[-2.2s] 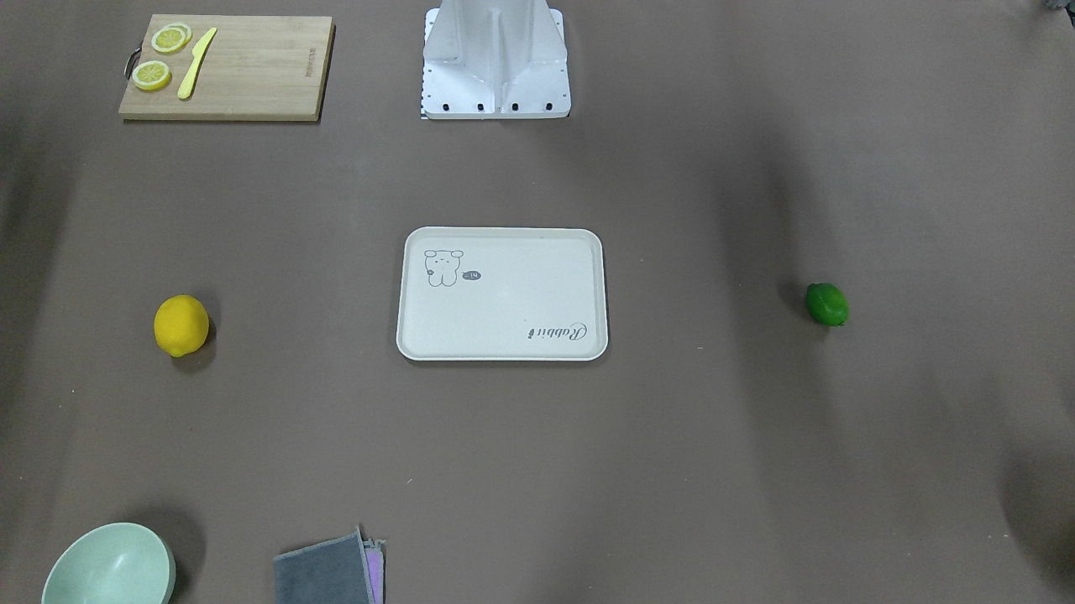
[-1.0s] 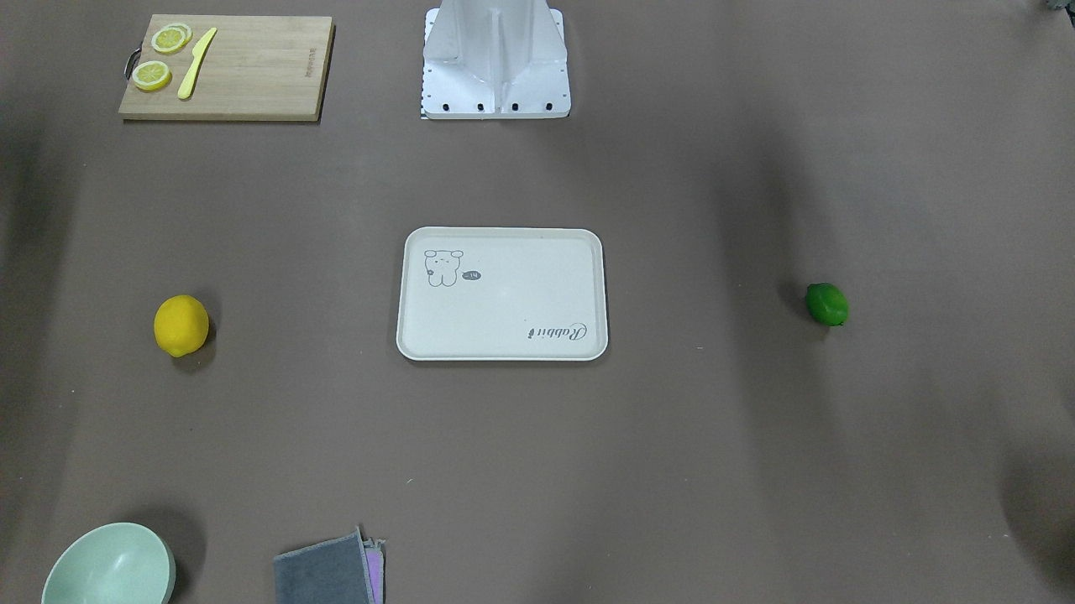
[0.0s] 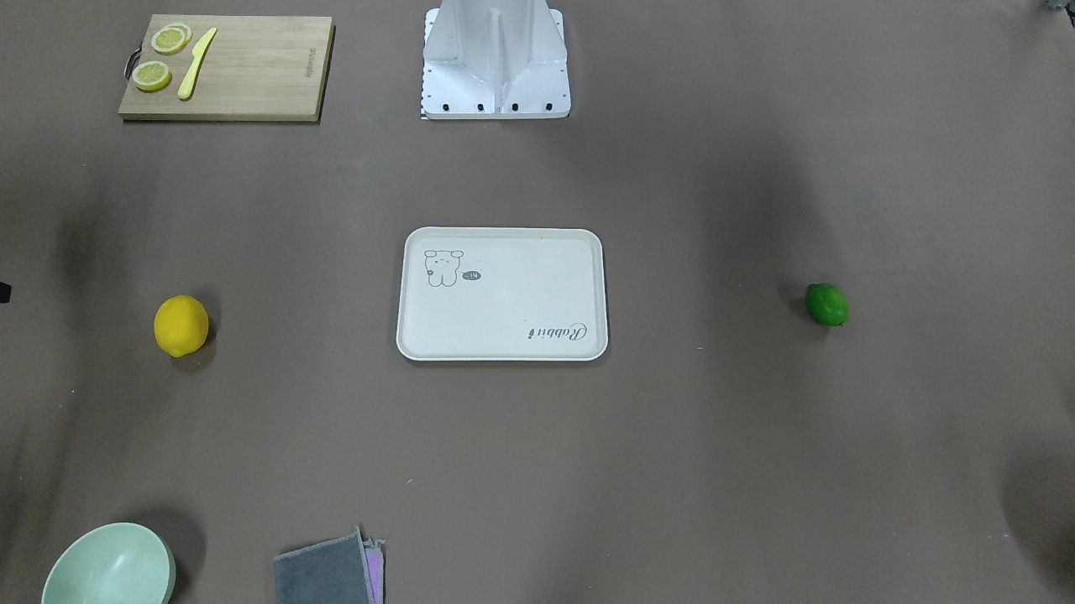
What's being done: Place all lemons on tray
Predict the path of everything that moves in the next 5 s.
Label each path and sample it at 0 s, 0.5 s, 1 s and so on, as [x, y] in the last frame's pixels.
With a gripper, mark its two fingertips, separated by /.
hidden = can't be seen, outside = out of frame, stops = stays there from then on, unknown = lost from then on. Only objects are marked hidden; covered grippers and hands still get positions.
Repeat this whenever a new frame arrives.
yellow lemon: [181, 325] [181, 325] [181, 325] [181, 325] [181, 325] [181, 325] [180, 325] [259, 315] [339, 305] [401, 294] [418, 281]
green lime: [826, 304] [826, 304] [826, 304] [826, 304] [826, 304] [826, 304] [826, 304] [828, 300] [829, 296] [813, 297] [750, 311]
robot's left gripper: outside [1061, 296]/[994, 299] [914, 310]/[854, 319] [860, 304]/[803, 312] [869, 301]/[814, 310] [865, 303]/[811, 313] [844, 299]/[793, 309] [840, 293]/[793, 303] [834, 291]/[804, 297] [816, 285]/[787, 288] [751, 303]/[721, 300]
robot's right gripper: [5, 297]/outside [111, 304]/[39, 320] [157, 304]/[89, 322] [181, 317]/[116, 337] [197, 319]/[134, 339] [203, 318]/[142, 337] [203, 318]/[154, 333] [228, 322]/[187, 334] [348, 306]/[308, 322] [428, 281]/[388, 295] [441, 274]/[402, 282]

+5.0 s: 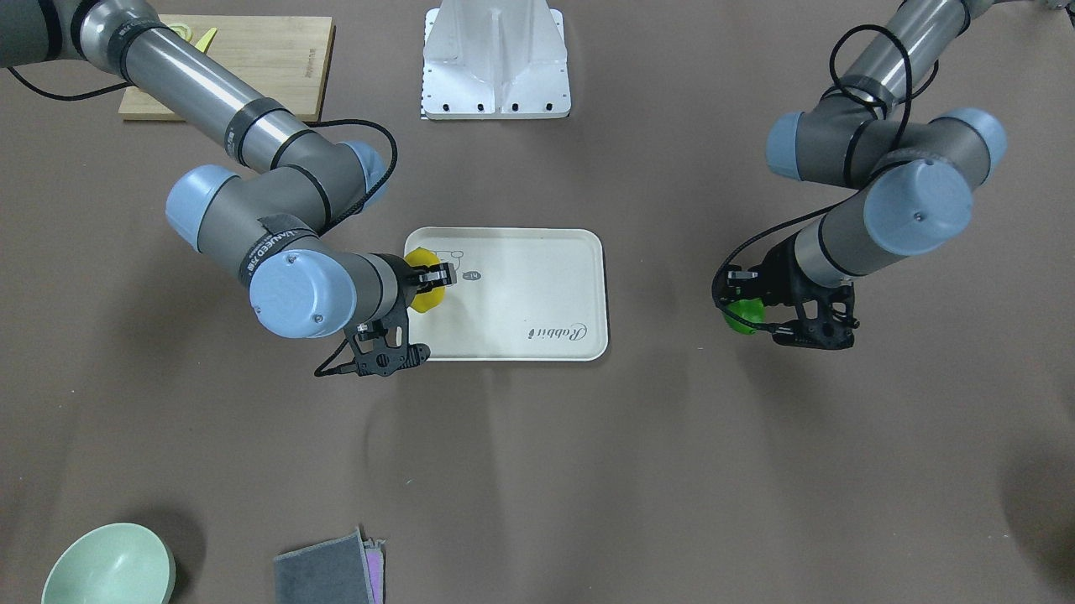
green lime: [744, 312] [672, 306] [603, 300] [569, 298] [534, 296] stops
robot's left gripper: [745, 306]/[715, 302] [666, 313]/[637, 304] [607, 295]/[579, 282] [562, 275]/[535, 261] [569, 288]/[523, 263] [618, 299]/[563, 276] [781, 303]/[714, 293] [927, 294]/[857, 291] outside/[1008, 255] outside outside
robot's right gripper: [442, 273]/[403, 282] [452, 274]/[413, 284] [460, 274]/[404, 290] [416, 307]/[359, 324] [314, 302]/[261, 322] [206, 276]/[154, 294] [108, 261]/[45, 276] outside outside outside outside

